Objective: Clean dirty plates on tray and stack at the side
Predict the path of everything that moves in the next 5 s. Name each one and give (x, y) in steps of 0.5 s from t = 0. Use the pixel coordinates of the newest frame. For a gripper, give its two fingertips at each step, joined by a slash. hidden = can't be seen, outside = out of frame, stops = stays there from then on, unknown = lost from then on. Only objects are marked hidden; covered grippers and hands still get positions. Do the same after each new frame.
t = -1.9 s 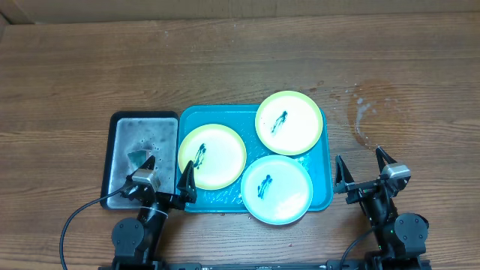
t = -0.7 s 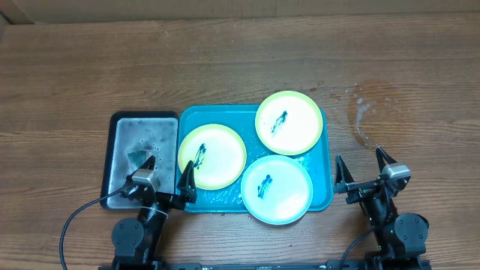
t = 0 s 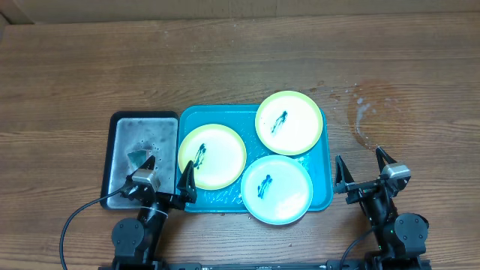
robot's right gripper: (337, 156)/(376, 148) (337, 156)/(376, 148) (337, 156)/(376, 148) (337, 156)/(376, 148) (337, 156)/(376, 148) (338, 156)/(376, 148) (340, 154)/(379, 147) (336, 160)/(374, 152) (325, 132)/(360, 123) (281, 140)/(309, 138) (247, 177)/(274, 162)

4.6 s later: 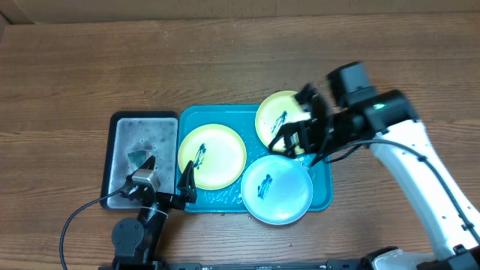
sponge: (140, 160) hidden hidden (143, 174) stops
robot's left gripper: (154, 158)/(189, 161) (154, 158)/(189, 161) (160, 165)/(194, 167) (158, 135)/(193, 127) (149, 147)/(185, 135) (131, 154)/(168, 139) (129, 158)/(166, 142) (129, 158)/(166, 142) (133, 158)/(163, 145) (130, 169)/(154, 157) (126, 168)/(141, 159)
robot's right gripper: (269, 151)/(297, 146) (246, 177)/(272, 162) (243, 173)/(269, 157) (244, 166)/(271, 150) (233, 156)/(264, 147) (219, 159)/(249, 153) (228, 153)/(243, 151) (237, 157)/(243, 157) (242, 158)/(242, 158) stops

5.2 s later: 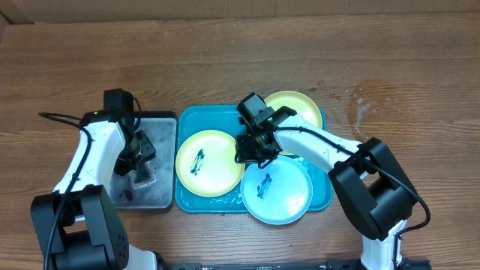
yellow plate: (211, 164) (211, 164) (211, 164) (211, 164) (211, 165) (210, 165) (210, 162) (216, 161) (222, 158) (222, 159) (216, 163)
sponge: (143, 174) (143, 174) (143, 173) (143, 171) (145, 168) (157, 159) (184, 146) (198, 151) (215, 152) (230, 164) (213, 171)
robot's left gripper: (130, 168)/(144, 160) (132, 171)/(146, 163) (141, 169)/(141, 169) (141, 168)/(141, 168) (145, 165)/(145, 165) (149, 152)/(149, 152) (187, 150)/(187, 150) (198, 154)/(198, 154) (208, 153)/(208, 153) (238, 161)/(238, 161) (213, 172)/(213, 172)
robot's right gripper: (243, 160)/(244, 160) (243, 160)/(244, 160) (244, 161)/(244, 161) (244, 162)/(244, 162) (244, 162)/(244, 162) (243, 160)/(243, 160) (244, 158)/(244, 158) (251, 155)/(252, 155) (254, 154)/(255, 154) (256, 153)/(256, 153) (249, 157)/(249, 157)

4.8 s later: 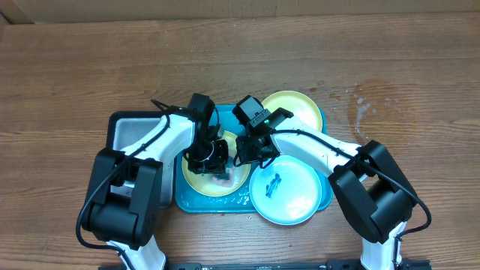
yellow plate: (217, 164) (215, 163) (214, 163) (221, 147) (223, 145) (223, 147) (220, 151) (217, 153) (217, 154) (206, 167) (234, 157)
sponge: (223, 170) (198, 174) (197, 174) (203, 152) (224, 147) (234, 154) (219, 162) (193, 152) (154, 165) (143, 177) (145, 174)
robot's left gripper: (222, 172)/(222, 172) (196, 173)/(196, 173) (193, 173)/(193, 172) (204, 150)/(204, 149) (225, 141)/(225, 141) (241, 151)/(241, 151) (216, 164)/(216, 164) (193, 149)/(193, 148) (152, 157)/(152, 157) (141, 169)/(141, 169) (142, 166)/(142, 166)
robot's right gripper: (250, 156)/(250, 156) (249, 157)/(249, 157) (248, 157)/(248, 157) (254, 152)/(255, 152) (257, 149)/(257, 149) (257, 149)/(257, 149) (252, 153)/(253, 153) (252, 153)/(252, 153) (249, 153)/(250, 153) (239, 161)/(239, 161) (272, 130)/(272, 130)

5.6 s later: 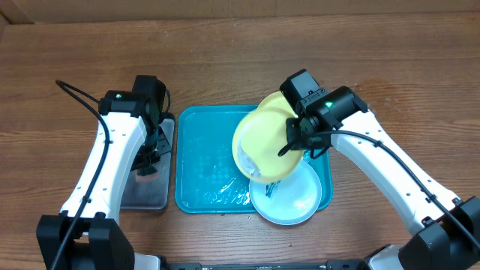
yellow plate: (268, 146) (238, 156) (230, 151) (245, 126) (244, 119) (236, 129) (227, 140) (226, 141) (227, 136) (251, 121) (246, 124)
robot's left gripper: (144, 163)/(145, 163) (146, 163)/(146, 163) (146, 162)/(147, 162) (147, 159)/(147, 159) (147, 158)/(148, 157) (148, 157)/(148, 157) stops
robot's right gripper: (304, 141)/(304, 141) (280, 173)/(280, 173) (258, 150)/(258, 150) (288, 124)/(288, 124) (283, 111)/(283, 111) (269, 123)/(269, 123) (248, 135)/(248, 135) (246, 135)/(247, 135) (246, 131)/(246, 131) (278, 118)/(278, 118) (276, 124)/(276, 124)

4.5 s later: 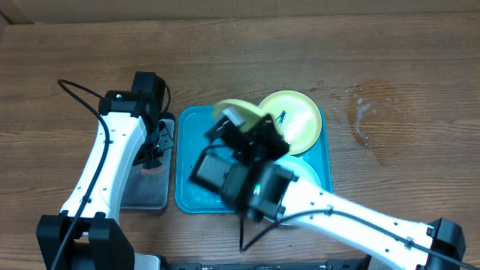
yellow plate: (251, 121) (246, 124) (264, 109) (323, 104) (376, 114) (387, 116) stops
robot's right gripper: (278, 118)/(278, 118) (276, 124)/(276, 124) (303, 110)/(303, 110) (397, 119)/(398, 119) (405, 134)/(410, 140) (384, 112)/(398, 122) (335, 158)/(348, 162) (317, 197)/(332, 202) (315, 201)/(324, 204) (313, 198)/(324, 201) (311, 192)/(321, 195)

